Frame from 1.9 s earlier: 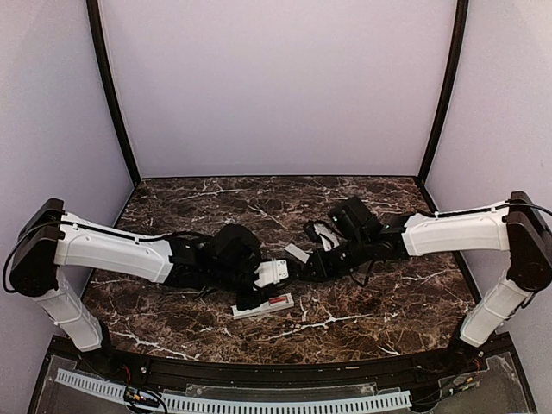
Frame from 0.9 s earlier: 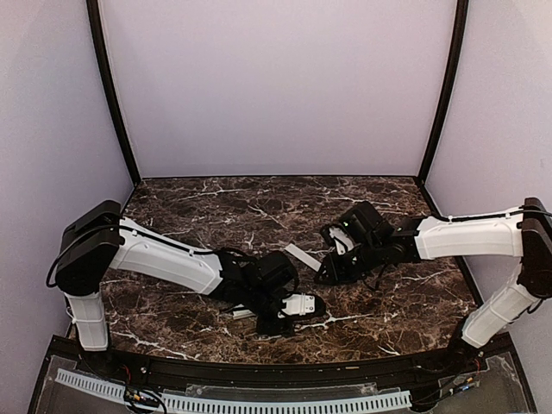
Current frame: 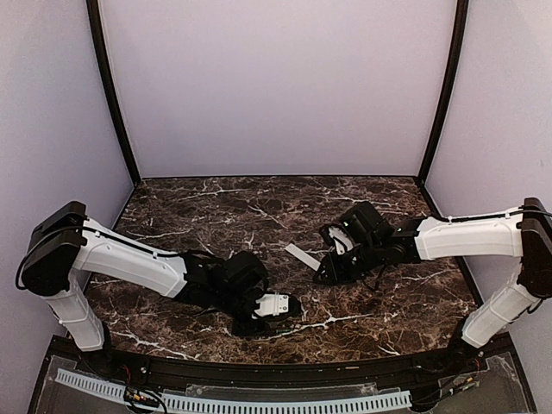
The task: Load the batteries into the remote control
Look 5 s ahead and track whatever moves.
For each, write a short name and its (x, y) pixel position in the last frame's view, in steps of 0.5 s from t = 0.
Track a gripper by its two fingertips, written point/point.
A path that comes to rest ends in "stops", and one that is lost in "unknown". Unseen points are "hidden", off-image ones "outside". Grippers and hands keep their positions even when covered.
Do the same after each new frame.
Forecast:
green and black battery: (282, 332) (282, 332) hidden hidden hidden hidden hidden hidden hidden hidden (278, 302)
robot's left gripper: (273, 320)/(272, 335) (275, 326)/(274, 339) (277, 329)/(277, 335) (273, 323)/(273, 324) (266, 298)/(266, 299) (264, 296)/(264, 297) (265, 302)/(265, 303) (265, 304)/(265, 305) (267, 305)/(267, 305) (259, 296)/(260, 300) (216, 258)/(236, 280)
robot's right gripper: (315, 280)/(322, 279) (315, 280)/(322, 279) (315, 280)/(322, 279) (315, 280)/(322, 280) (311, 284)/(318, 284) (300, 287)/(307, 287) (296, 287)/(302, 288) (294, 287)/(300, 288) (290, 287)/(297, 287) (290, 274)/(298, 274) (278, 285)/(293, 285)

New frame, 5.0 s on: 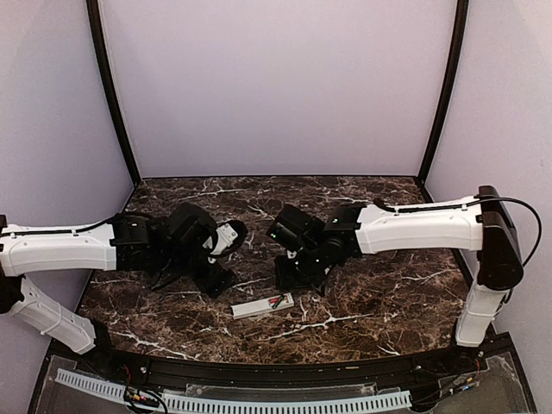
robot's left gripper: (216, 257)/(236, 280) (205, 253)/(228, 274) (208, 251)/(230, 272) (210, 253)/(231, 274) (211, 254)/(232, 274) (216, 260)/(235, 281) (216, 264)/(235, 286) stops
robot's right gripper: (278, 285)/(293, 285) (273, 295)/(286, 295) (274, 300)/(287, 299) (276, 302)/(285, 301) (280, 301)/(281, 301) (277, 298)/(277, 298) (275, 300)/(277, 299) (276, 298)/(279, 297) (273, 292)/(285, 286) (277, 292)/(286, 288) (278, 294)/(283, 291)

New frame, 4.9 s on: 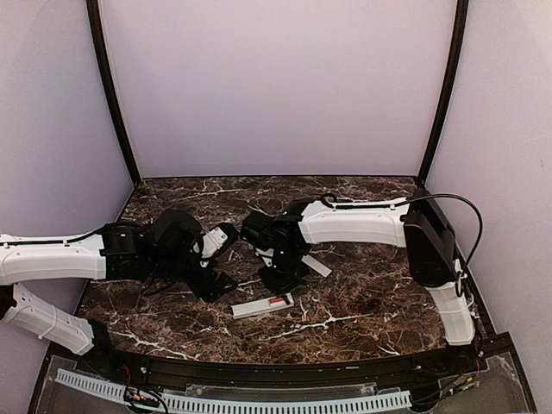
green and black battery: (285, 299) (284, 298) (284, 298) (280, 298) (278, 298) hidden (274, 289) (275, 288) (276, 287) (279, 292) (284, 301)
robot's left gripper: (217, 265)/(236, 286) (217, 265)/(236, 286) (217, 265)/(236, 286) (216, 267)/(233, 290) (214, 258)/(230, 284) (231, 281)/(237, 312) (243, 287)/(245, 316) (246, 288)/(247, 319) (254, 280)/(257, 312) (255, 286)/(258, 320) (256, 301)/(257, 315)
robot's right gripper: (278, 294)/(284, 291) (278, 293)/(279, 292) (276, 294)/(277, 293) (255, 289)/(255, 289) (254, 294)/(254, 293) (259, 297)/(259, 296) (278, 306)/(278, 305) (280, 305)/(280, 304) (284, 287)/(284, 286) (295, 268)/(296, 267) (299, 264)/(300, 263)

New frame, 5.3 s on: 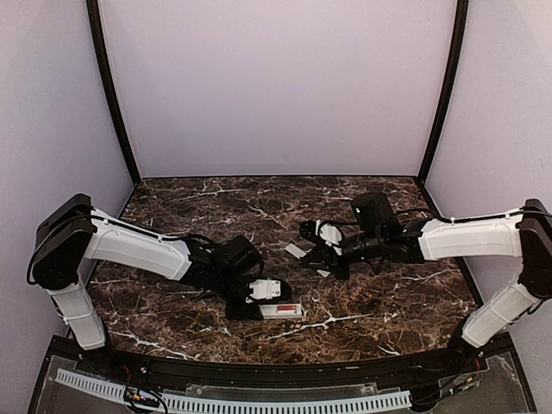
white remote control: (272, 311) (278, 313) (281, 314) stops
green and black battery: (286, 306) (293, 308) (297, 308) (298, 309) hidden hidden hidden hidden hidden (299, 315) (300, 316)
robot's left gripper: (262, 309)/(262, 320) (264, 305)/(259, 332) (250, 302)/(246, 326) (248, 297)/(244, 322) (248, 298)/(245, 323) (248, 297)/(246, 322) (249, 296)/(246, 323) (253, 297)/(250, 324) (257, 303)/(254, 329) (264, 305)/(262, 325) (265, 309)/(264, 323)
robot's right gripper: (303, 263)/(303, 262) (305, 262)/(305, 261) (290, 284)/(290, 283) (284, 307)/(283, 306) (286, 313)/(286, 312) (287, 314)/(287, 313) (290, 318)/(289, 310) (294, 318)/(292, 304) (296, 284)/(297, 276) (289, 311)/(289, 311) (286, 307)/(286, 307)

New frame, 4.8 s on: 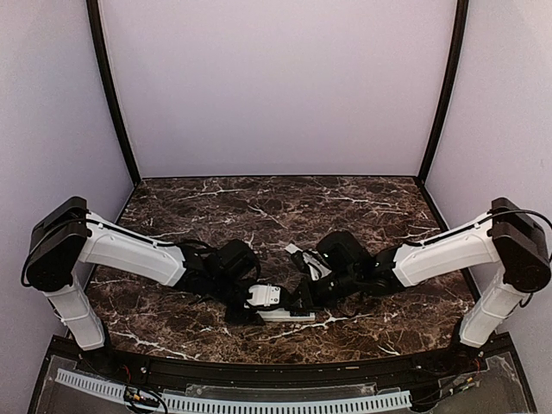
robot's left gripper: (265, 308)/(263, 324) (266, 312)/(265, 323) (267, 314)/(266, 325) (267, 315)/(266, 326) (268, 315)/(267, 326) (268, 315)/(267, 326) (268, 316)/(267, 327) (267, 316)/(266, 327) (267, 313)/(264, 332) (265, 283)/(264, 316) (205, 198)/(231, 218)
robot's right gripper: (286, 308)/(286, 308) (288, 312)/(288, 312) (289, 315)/(289, 315) (291, 319)/(291, 319) (298, 320)/(298, 320) (308, 318)/(308, 318) (293, 314)/(293, 314) (299, 318)/(299, 318) (310, 255)/(316, 255) (305, 240)/(329, 234) (281, 247)/(300, 238)

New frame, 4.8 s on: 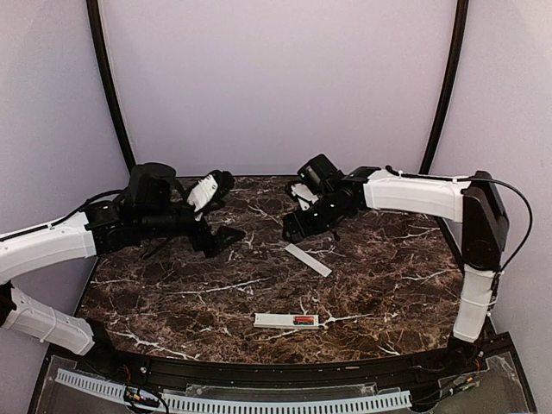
white battery cover strip: (308, 260) (308, 260) (308, 260) (308, 260) (308, 260) (307, 260) (302, 257) (295, 251) (293, 251) (291, 249) (290, 241)
robot's left gripper: (227, 207)/(245, 238) (202, 201)/(229, 218) (203, 202)/(229, 219) (204, 203)/(230, 220) (205, 203)/(231, 221) (205, 203)/(231, 221) (214, 212)/(237, 227) (248, 241)/(271, 242) (276, 253)/(295, 252) (288, 251)/(295, 250) (294, 245)/(295, 245)
robot's right gripper: (285, 237)/(308, 228) (288, 247)/(295, 244) (287, 244)/(290, 243) (290, 247)/(292, 246) (290, 248)/(292, 247) (290, 246)/(290, 246) (290, 232)/(290, 232) (287, 224)/(287, 224) (287, 221)/(287, 221) (285, 223)/(285, 223) (286, 215)/(295, 212)

